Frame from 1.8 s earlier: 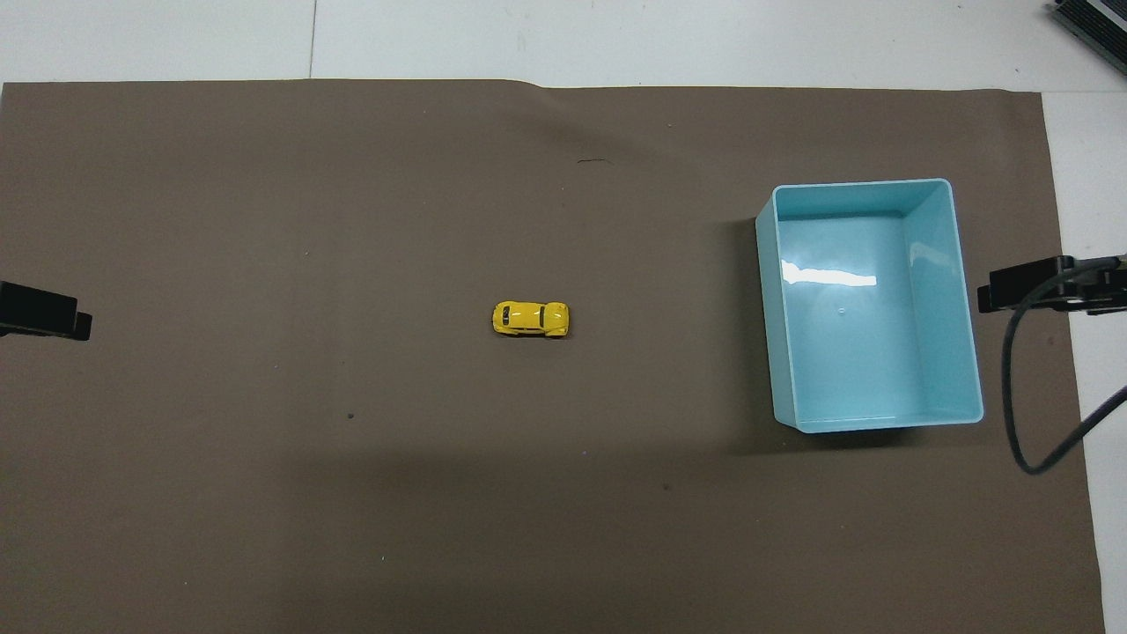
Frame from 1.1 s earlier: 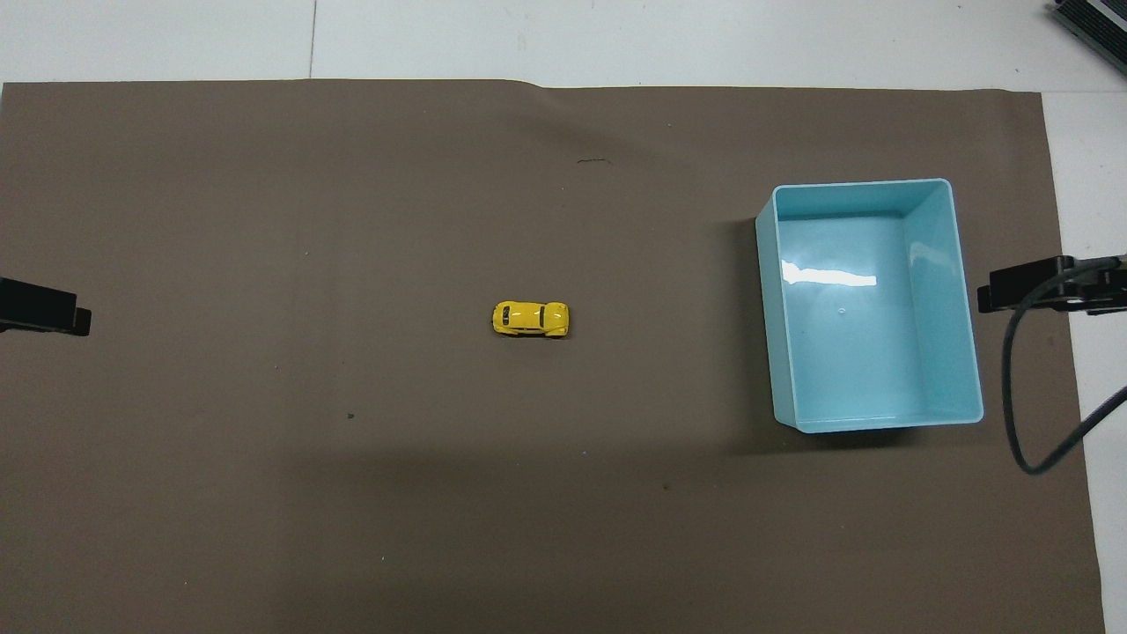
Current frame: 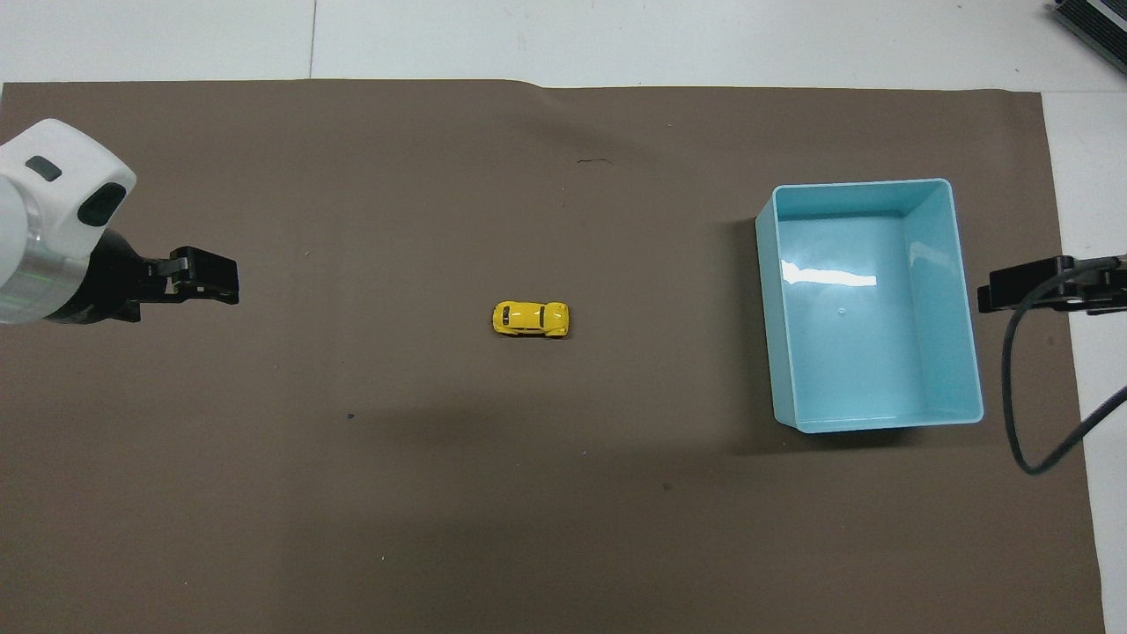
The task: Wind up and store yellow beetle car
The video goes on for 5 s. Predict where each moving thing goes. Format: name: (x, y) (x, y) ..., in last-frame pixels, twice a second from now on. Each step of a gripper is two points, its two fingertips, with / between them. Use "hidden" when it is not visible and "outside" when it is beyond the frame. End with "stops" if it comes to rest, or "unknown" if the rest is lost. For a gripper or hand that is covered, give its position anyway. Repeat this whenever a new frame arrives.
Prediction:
robot's left gripper: (230, 291)/(138, 309) (280, 272)/(210, 328) (335, 255)/(315, 333) (411, 261)/(416, 335) (463, 265)/(473, 333) (504, 283)/(516, 345) (526, 292)/(539, 351) (515, 285)/(528, 344) (514, 286)/(527, 345) (520, 301)/(526, 327) (519, 300)/(525, 327)

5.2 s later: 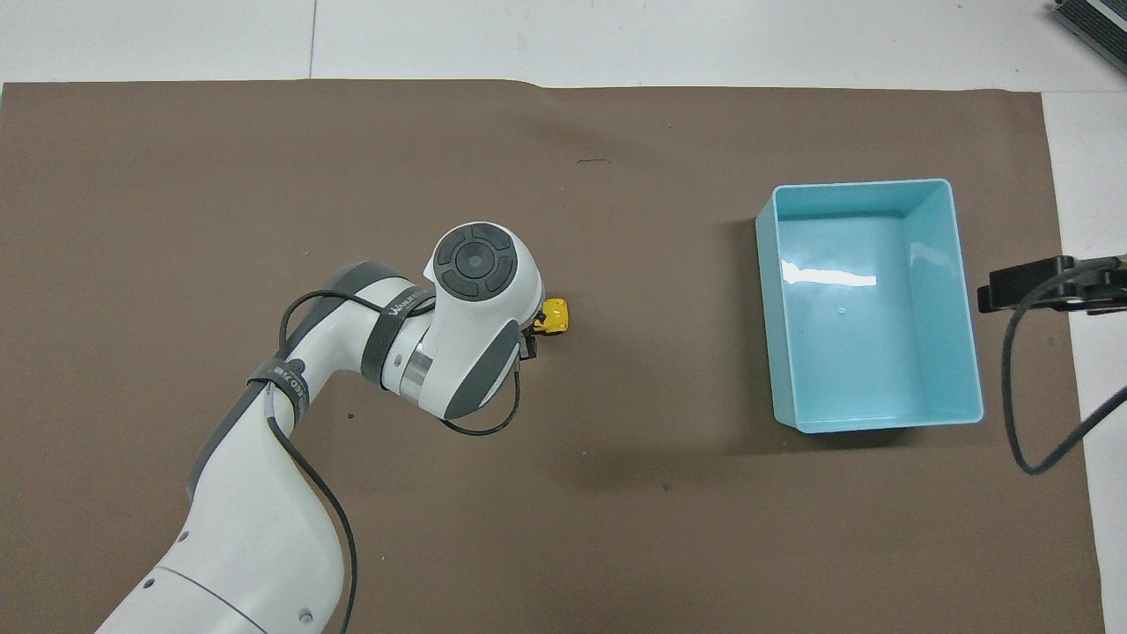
yellow beetle toy car: (530, 317) (511, 315) (481, 313) (453, 311) (424, 307) (392, 305) (396, 305) (572, 298) (713, 285) (729, 291) (729, 291)
robot's left gripper: (517, 300)/(523, 326) (498, 299)/(504, 325) (467, 296)/(471, 323) (439, 293)/(443, 319) (411, 290)/(414, 316) (373, 286)/(376, 312) (351, 265)/(357, 320) (338, 258)/(344, 318) (336, 255)/(341, 316) (318, 244)/(322, 307) (274, 221)/(265, 290)

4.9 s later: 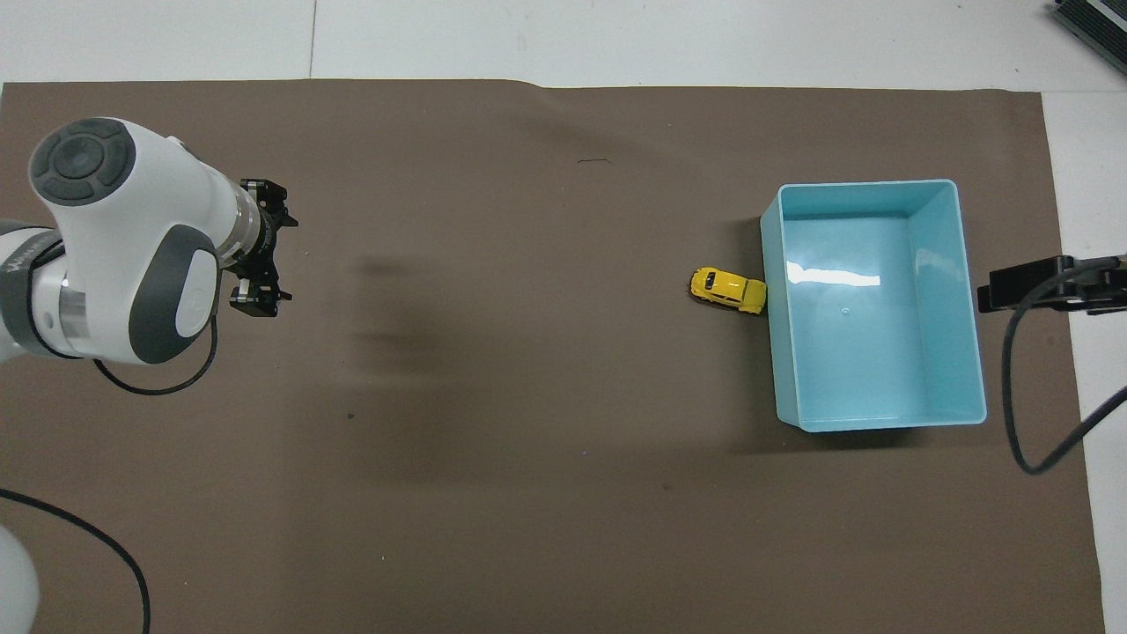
robot's left gripper: (284, 224)/(278, 292) (216, 223)/(179, 291) (190, 248)/(119, 294) (181, 279)/(94, 292) (115, 299)/(15, 308) (86, 317)/outside (67, 330)/outside (61, 332)/outside stops
robot's right gripper: (1089, 302)/(988, 300) (1089, 302)/(988, 300) (1088, 275)/(988, 288) (1029, 221)/(961, 297) (977, 215)/(951, 314) (918, 224)/(915, 317) (833, 207)/(834, 289) (796, 202)/(800, 277) (763, 215)/(769, 284) (748, 236)/(754, 299) (735, 247)/(741, 307)

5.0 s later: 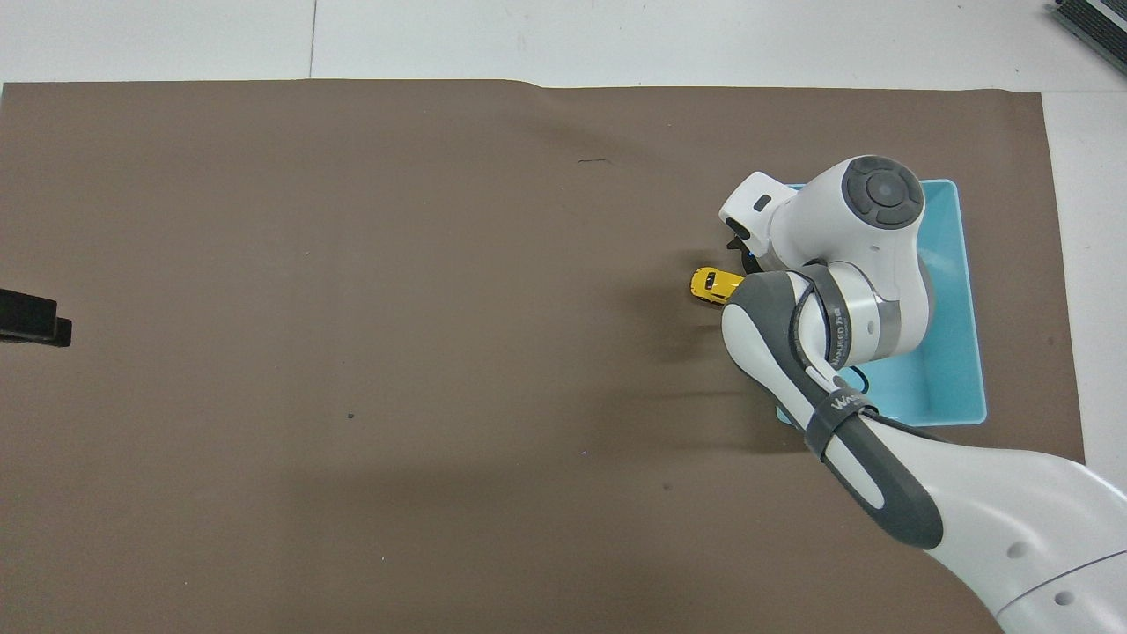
yellow beetle toy car: (729, 291) (729, 291) (727, 291) (721, 284) (717, 264) (735, 256) (827, 249) (864, 286) (881, 310) (874, 319) (865, 323)
robot's right gripper: (735, 247)/(741, 307) (733, 254)/(737, 313) (725, 267)/(728, 305) (709, 266)/(709, 296) (713, 243)/(712, 275) (735, 234)/(734, 269) (826, 229)/(824, 264) (860, 267)/(863, 301) (884, 293)/(887, 326) (876, 300)/(878, 332) (863, 308)/(865, 338)

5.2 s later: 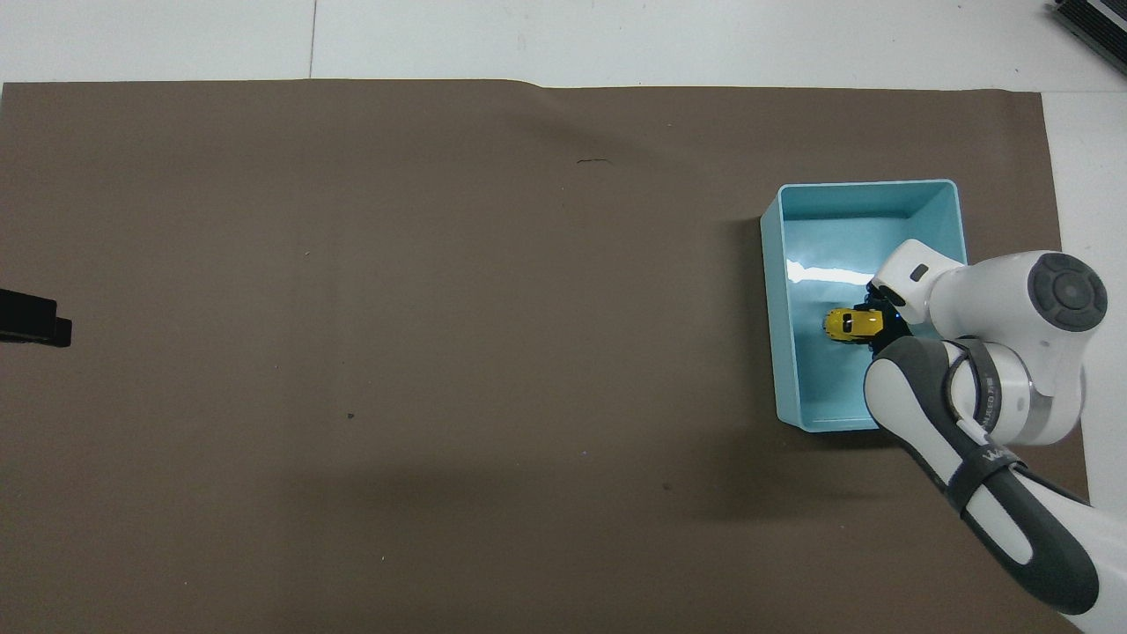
robot's right gripper: (861, 307)/(864, 337) (858, 306)/(860, 336) (865, 282)/(871, 343) (883, 268)/(887, 333) (910, 251)/(908, 321) (945, 242)/(921, 317) (965, 258)/(910, 319) (1001, 292)/(920, 324) (1008, 300)/(915, 300) (1033, 305)/(941, 292) (1035, 308)/(941, 296)

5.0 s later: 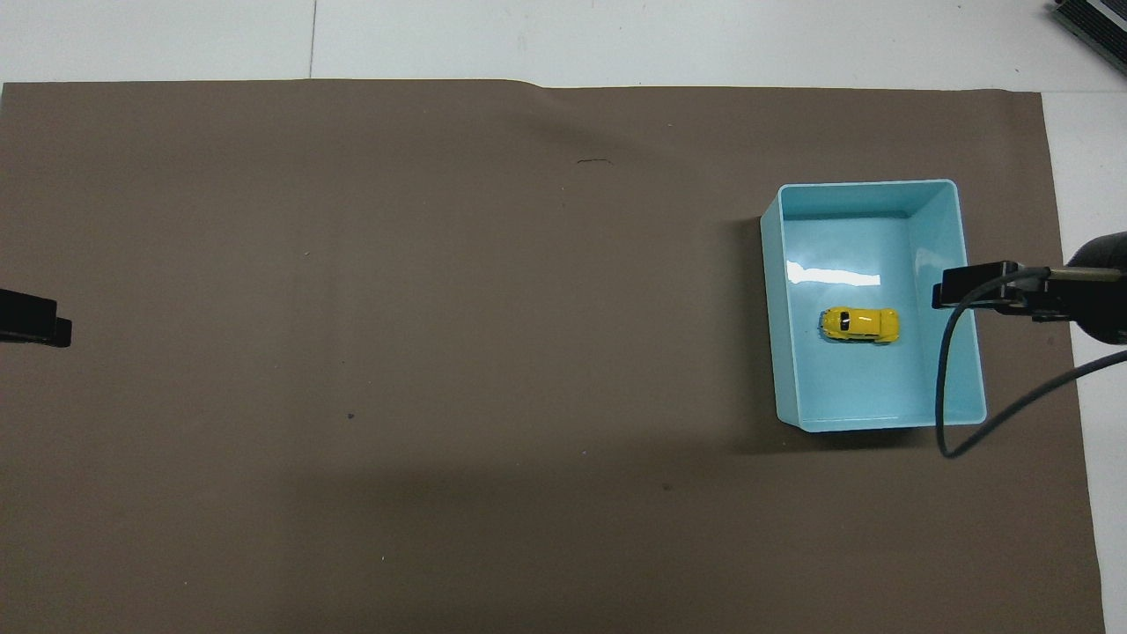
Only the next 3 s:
robot's right gripper: (1034, 309)/(940, 296) (1045, 304)/(950, 291) (1046, 303)/(950, 290) (1041, 299)/(946, 286) (1045, 278)/(951, 265) (1049, 294)/(953, 281) (1048, 288)/(951, 278)

